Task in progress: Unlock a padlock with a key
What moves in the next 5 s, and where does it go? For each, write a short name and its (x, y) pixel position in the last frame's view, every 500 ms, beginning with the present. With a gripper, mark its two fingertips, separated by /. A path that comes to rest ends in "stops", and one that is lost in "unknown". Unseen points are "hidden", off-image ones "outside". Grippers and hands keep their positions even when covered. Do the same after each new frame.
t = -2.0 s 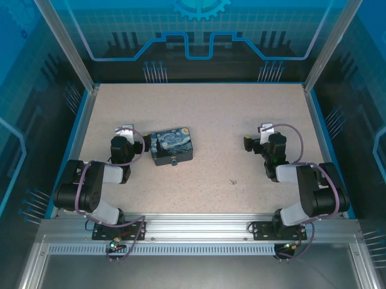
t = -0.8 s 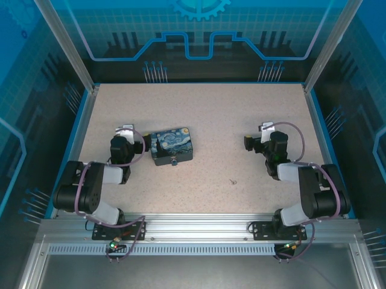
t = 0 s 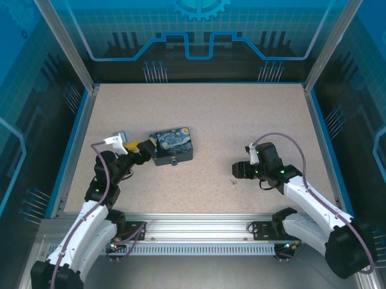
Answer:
robot's left gripper: (133, 140)/(149, 137) (143, 148)/(158, 145) (143, 148)/(158, 146) (143, 149)/(158, 146) (143, 149)/(158, 146) (148, 147)/(161, 144) (173, 149)/(180, 140) (183, 153)/(182, 140) (187, 154)/(185, 144) stops
robot's right gripper: (235, 166)/(248, 165) (231, 178)/(240, 178) (231, 181)/(238, 180) (233, 181)/(237, 180) (232, 179)/(232, 179) (228, 172)/(228, 172) (218, 139)/(218, 139) (204, 134)/(204, 134) (196, 138)/(196, 138) (193, 143)/(193, 143) (192, 146)/(192, 146)

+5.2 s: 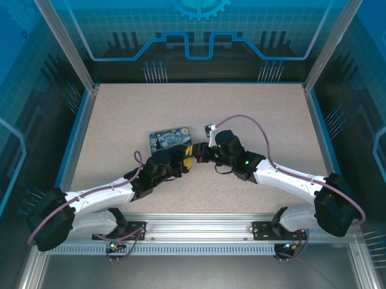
small metal key: hidden hidden hidden hidden hidden (198, 137) (198, 137) (198, 136) (199, 138) (199, 142) (198, 151)
robot's left gripper: (188, 156)/(187, 147) (188, 152)/(188, 149) (188, 149)/(188, 149) (187, 127)/(187, 127) (192, 126)/(193, 126) (193, 126)/(193, 126) (193, 125)/(193, 125) (193, 125)/(193, 125) (192, 124)/(193, 125) (166, 121)/(179, 131) (187, 139)/(195, 151)
robot's right gripper: (192, 146)/(192, 146) (194, 150)/(194, 150) (196, 149)/(196, 149) (202, 143)/(208, 144) (206, 136)/(209, 133) (204, 135)/(205, 131) (199, 137)/(200, 135) (199, 134)/(199, 132) (198, 134)/(198, 133) (203, 142)/(203, 142) (199, 152)/(199, 151)

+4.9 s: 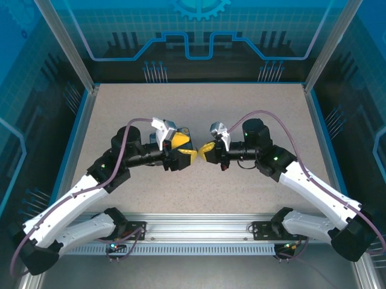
small metal key: (198, 152) (197, 151) (196, 151) (196, 150) (197, 148) (197, 149) (196, 149) (196, 149) (195, 148) (193, 145) (191, 142)
robot's left gripper: (185, 136)/(194, 150) (190, 141)/(195, 150) (194, 145)/(194, 145) (196, 139)/(196, 139) (196, 139)/(196, 139) (196, 139)/(196, 139) (195, 139)/(196, 139) (173, 124)/(184, 133) (158, 151)/(175, 153) (139, 150)/(155, 142) (154, 137)/(161, 134)
robot's right gripper: (200, 150)/(200, 150) (197, 151)/(197, 151) (197, 151)/(197, 148) (201, 150)/(201, 140) (198, 148)/(198, 143) (197, 148)/(197, 145) (197, 146)/(197, 146) (198, 148)/(198, 148) (197, 152)/(197, 152) (186, 139)/(186, 139) (192, 142)/(192, 142)

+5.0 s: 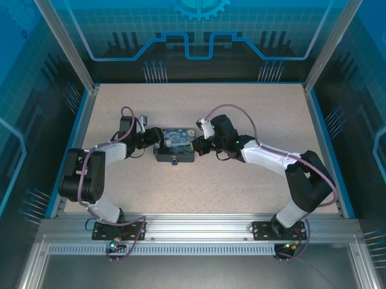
Starry Night tin box: (174, 145) (181, 147) (188, 149) (194, 151) (194, 151) (194, 150) (195, 150) (195, 149) (195, 149) (196, 148) (198, 148)
small blue padlock: (174, 161) (178, 162) (182, 163) (185, 163) (185, 163) (186, 163) hidden hidden hidden hidden hidden
robot's left gripper: (154, 137)/(161, 134) (176, 132)/(184, 132) (172, 126)/(184, 127) (164, 155)/(175, 156) (173, 158)/(183, 160) (175, 160)/(185, 161) (177, 160)/(187, 163) (181, 157)/(189, 160) (184, 158)/(189, 160) (186, 158)/(192, 160) (189, 158)/(193, 160)
robot's right gripper: (192, 142)/(192, 142) (199, 148)/(199, 148) (203, 150)/(203, 150) stops

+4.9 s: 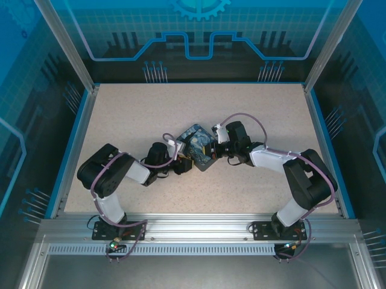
small blue padlock: hidden hidden (194, 162) (195, 162) (196, 162) (197, 162) (197, 162) (197, 161) (198, 159) (199, 158) (203, 161)
small metal key: hidden hidden hidden hidden (201, 169) (201, 168) (200, 167) (200, 166) (199, 163) (199, 161) hidden
robot's left gripper: (189, 158)/(193, 160) (189, 158)/(193, 160) (190, 160)/(193, 161) (191, 161)/(193, 160) (193, 162)/(195, 161) (193, 162)/(196, 161) (193, 162)/(196, 161) (194, 162)/(196, 161) (195, 160)/(197, 159) (196, 158)/(198, 157) (200, 165)/(203, 163)
robot's right gripper: (204, 149)/(204, 149) (204, 148)/(204, 148) (214, 154)/(214, 154) (209, 170)/(209, 170) (205, 171)/(205, 170) (203, 169)/(203, 169) (204, 169)/(204, 169) (203, 168)/(203, 168) (202, 164)/(202, 164) (202, 162)/(203, 162) (206, 170)/(206, 170)

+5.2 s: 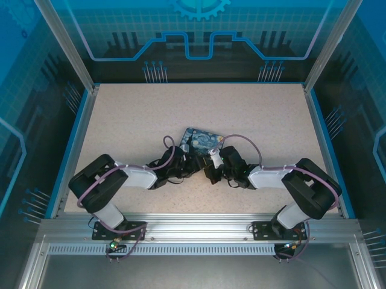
Starry Night tin box: (201, 148) (197, 149) (196, 150) (195, 151) (194, 150) (192, 149) (191, 150) (190, 149) (188, 150) stops
small blue padlock: (204, 163) (199, 164) (198, 166) (198, 168) (198, 167) (196, 169) (196, 169) (193, 168) (191, 168) stops
robot's left gripper: (198, 165)/(205, 162) (189, 168)/(198, 162) (190, 167)/(198, 161) (194, 165)/(199, 160) (193, 164)/(197, 160) (194, 164)/(195, 163) (193, 165)/(196, 163) (185, 164)/(194, 157) (176, 168)/(186, 160) (182, 169)/(189, 162) (184, 169)/(190, 163)
robot's right gripper: (205, 169)/(205, 169) (203, 169)/(203, 169) (201, 172)/(201, 172) (201, 172)/(201, 172) (200, 171)/(200, 171) (199, 172)/(199, 172) (199, 172)/(199, 172) (195, 171)/(196, 171) (194, 170)/(194, 170) (192, 171)/(192, 171) (191, 171)/(191, 171)

